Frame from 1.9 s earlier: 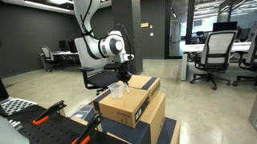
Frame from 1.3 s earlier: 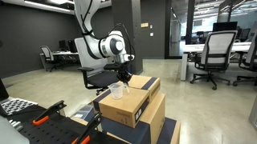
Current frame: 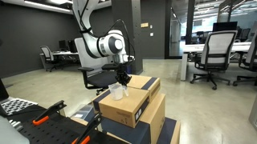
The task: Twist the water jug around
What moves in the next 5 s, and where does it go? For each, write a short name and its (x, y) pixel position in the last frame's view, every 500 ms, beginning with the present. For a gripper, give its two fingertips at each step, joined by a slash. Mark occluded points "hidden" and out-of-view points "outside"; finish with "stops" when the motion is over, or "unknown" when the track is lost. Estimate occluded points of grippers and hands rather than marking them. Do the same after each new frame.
gripper: (126, 90)/(125, 90) (126, 91)/(125, 91) (126, 91)/(125, 91) (127, 87)/(126, 87) (126, 82)/(126, 82) (124, 78)/(123, 78) (124, 77)/(120, 76) stops

